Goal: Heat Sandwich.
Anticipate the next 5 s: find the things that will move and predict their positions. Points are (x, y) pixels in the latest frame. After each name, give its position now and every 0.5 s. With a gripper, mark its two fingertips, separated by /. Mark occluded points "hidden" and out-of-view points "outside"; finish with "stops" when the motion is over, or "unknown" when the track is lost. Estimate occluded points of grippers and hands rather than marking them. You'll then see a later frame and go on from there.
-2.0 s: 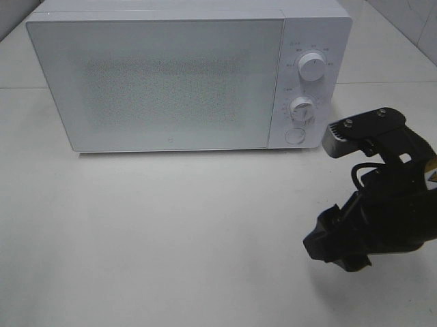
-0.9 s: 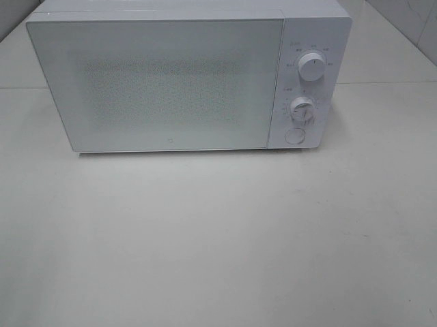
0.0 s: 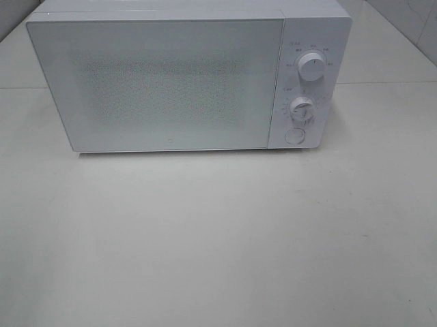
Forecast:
black robot gripper: outside outside outside outside (390, 99)/(390, 81) (362, 138)/(358, 114) (327, 178)/(331, 145) (303, 195)/(311, 162) (300, 178)/(309, 153) (311, 173)/(317, 154) (325, 171)/(326, 158)

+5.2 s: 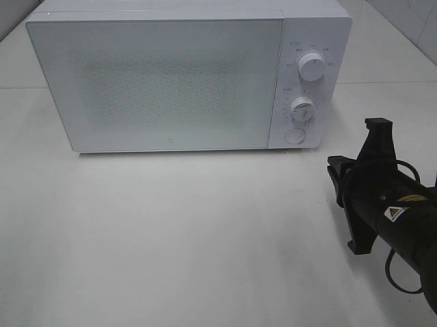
white microwave door: (164, 86) (164, 86) (164, 86) (164, 86) (164, 86) (164, 86) (164, 86) (139, 124) (110, 150) (98, 157) (98, 157)
black robot gripper: (330, 170)/(330, 159) (325, 169)/(325, 159) (311, 160)/(310, 152) (300, 145)/(300, 139) (296, 139)/(296, 134) (294, 139)/(294, 134) (293, 138)/(293, 133) (291, 138)/(291, 133) (291, 138)/(291, 134) (292, 138)/(292, 133) (290, 143)/(291, 138)

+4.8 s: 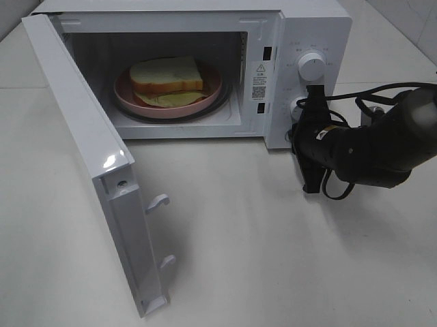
black robot gripper: (292, 137)/(292, 132) (289, 151)/(290, 146) (290, 181)/(294, 176) (304, 222)/(303, 214) (314, 230)/(307, 222) (328, 222)/(318, 207) (347, 229)/(354, 196) (345, 220)/(353, 193) (294, 175)/(302, 150) (256, 146)/(262, 124) (227, 138)/(231, 119)

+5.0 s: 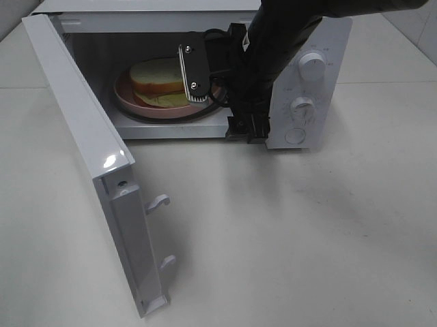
pink plate with sandwich: (168, 89) (168, 89) (168, 89) (168, 89) (168, 89) (170, 89) (175, 89) (182, 92) (185, 100) (185, 109) (191, 116)
black robot gripper: (227, 138)/(231, 119) (210, 134)/(213, 117) (193, 130)/(196, 111) (180, 127)/(184, 106) (174, 122)/(178, 103) (174, 117)/(176, 107) (180, 115)/(180, 108) (193, 118)/(194, 111) (205, 126)/(206, 118) (215, 132)/(216, 125) (230, 139)/(231, 131)

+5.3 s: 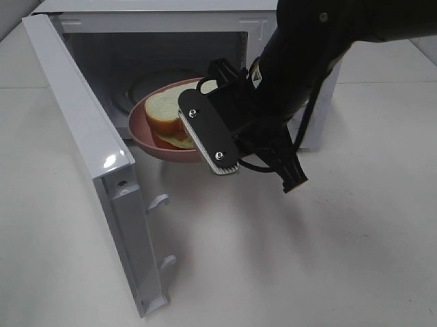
pink plate with sandwich: (195, 121) (222, 126) (265, 140) (315, 143) (365, 136) (414, 129) (435, 127) (436, 129) (436, 163) (434, 157) hidden
black robot gripper: (239, 142)/(240, 135) (278, 146)/(280, 139) (335, 158)/(337, 149) outside outside outside outside outside (436, 189)/(436, 180) (418, 175)/(419, 167) (429, 166)/(430, 158)

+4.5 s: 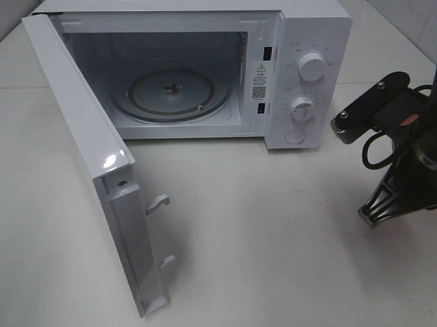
pink plate with sandwich: (434, 157) hidden hidden (436, 187) (435, 191) stops
black robot gripper: (418, 175)/(419, 167) (429, 166)/(430, 158) (423, 177)/(426, 170) (414, 195)/(418, 187) (411, 206)/(417, 199) (408, 213)/(418, 204) (402, 215)/(420, 201) (391, 216)/(418, 196) (384, 191)/(410, 183) outside outside

